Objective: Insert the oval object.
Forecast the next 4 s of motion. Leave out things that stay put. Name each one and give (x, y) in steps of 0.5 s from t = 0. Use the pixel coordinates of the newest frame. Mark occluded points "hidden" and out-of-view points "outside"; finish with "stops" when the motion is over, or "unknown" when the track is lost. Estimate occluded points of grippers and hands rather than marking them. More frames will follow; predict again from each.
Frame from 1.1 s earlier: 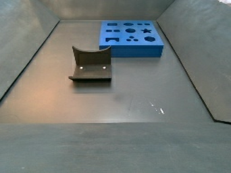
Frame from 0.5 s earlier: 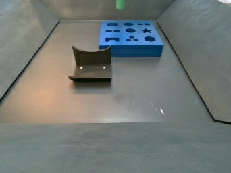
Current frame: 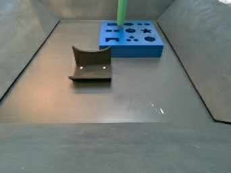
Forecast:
green oval peg: (122, 9) (122, 10) (125, 10) (127, 10) (128, 9) (128, 10) (128, 12) (128, 13) (128, 15)

